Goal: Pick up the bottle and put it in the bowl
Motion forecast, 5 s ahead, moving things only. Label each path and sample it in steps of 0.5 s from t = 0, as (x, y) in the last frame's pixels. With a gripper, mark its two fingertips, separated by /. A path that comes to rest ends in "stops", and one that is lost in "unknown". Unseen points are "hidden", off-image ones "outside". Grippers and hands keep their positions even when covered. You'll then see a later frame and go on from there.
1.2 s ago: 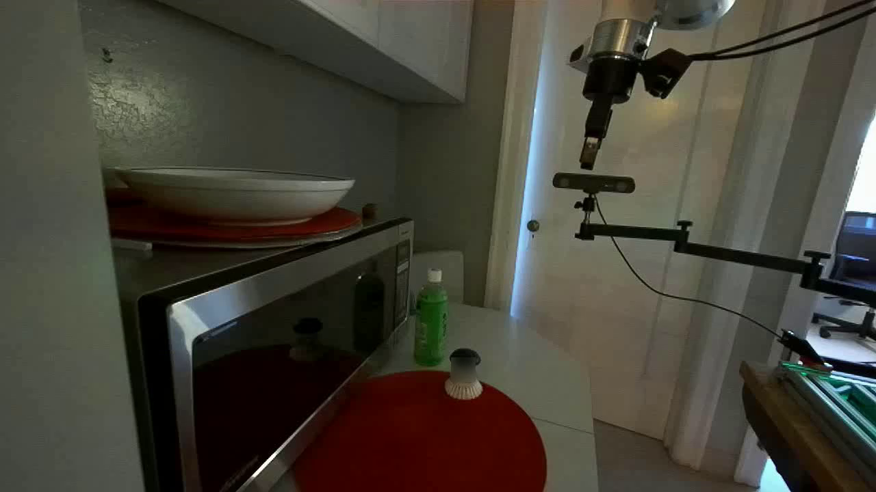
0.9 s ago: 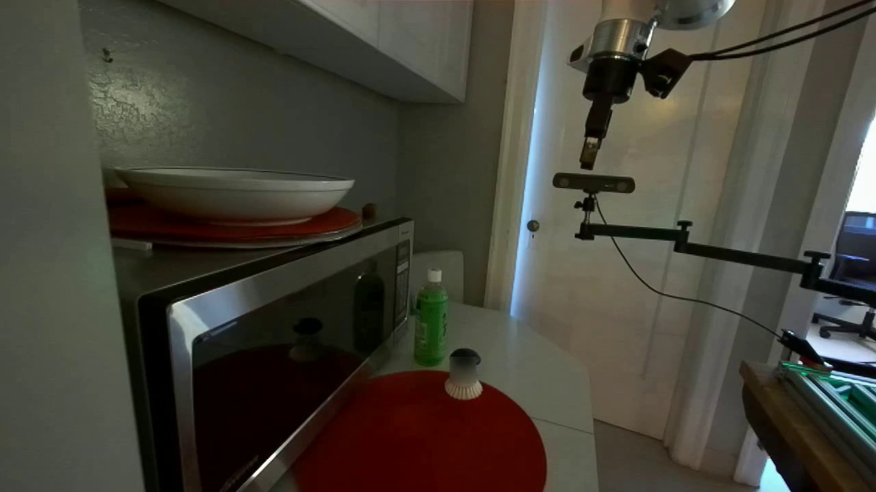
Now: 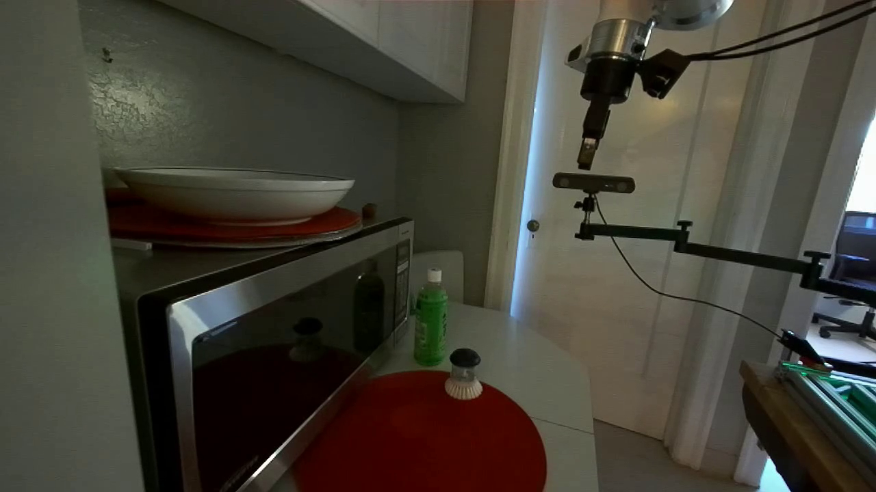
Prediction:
green plastic bottle: (431, 323) (431, 323) (431, 323) (431, 323) (431, 323) (431, 323) (431, 323) (430, 323) (432, 316) (460, 265) (492, 199)
gripper: (584, 169)/(583, 164) (551, 186)/(545, 188) (516, 210)/(506, 216) (487, 230)/(473, 237) (466, 255)/(452, 265) (454, 276)/(439, 287) (437, 281)/(422, 294) (434, 289)/(421, 301) (433, 288)/(422, 298) (470, 242)/(458, 248) (505, 161)/(494, 161)

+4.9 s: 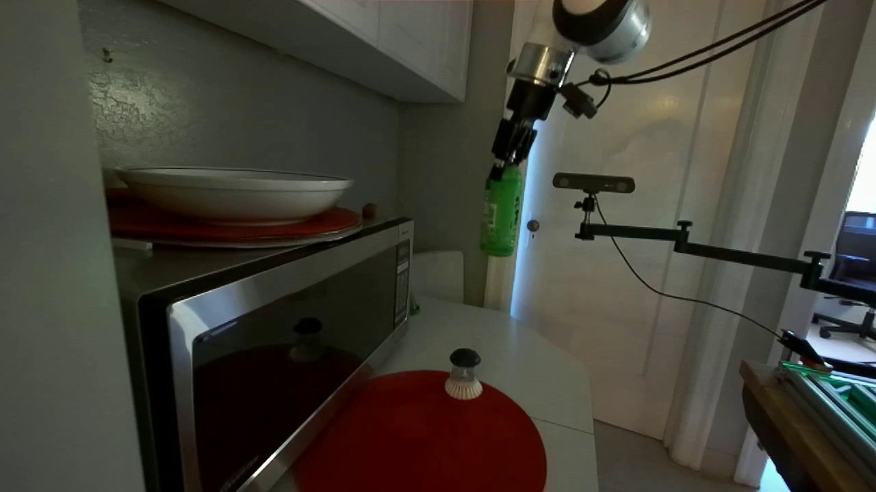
green plastic bottle: (502, 206) (427, 155) (353, 103) (305, 92) (299, 140) (283, 161) (270, 169) (279, 169) (285, 172) (274, 178) (262, 184)
gripper: (507, 177)/(495, 178) (463, 80)/(451, 75) (380, 40)/(368, 39) (326, 50)/(312, 54) (328, 125)/(320, 133) (306, 134)/(299, 141) (306, 157)/(298, 164) (309, 162)/(300, 167) (348, 152)/(338, 156) (398, 129)/(387, 132) (492, 106)/(484, 100)

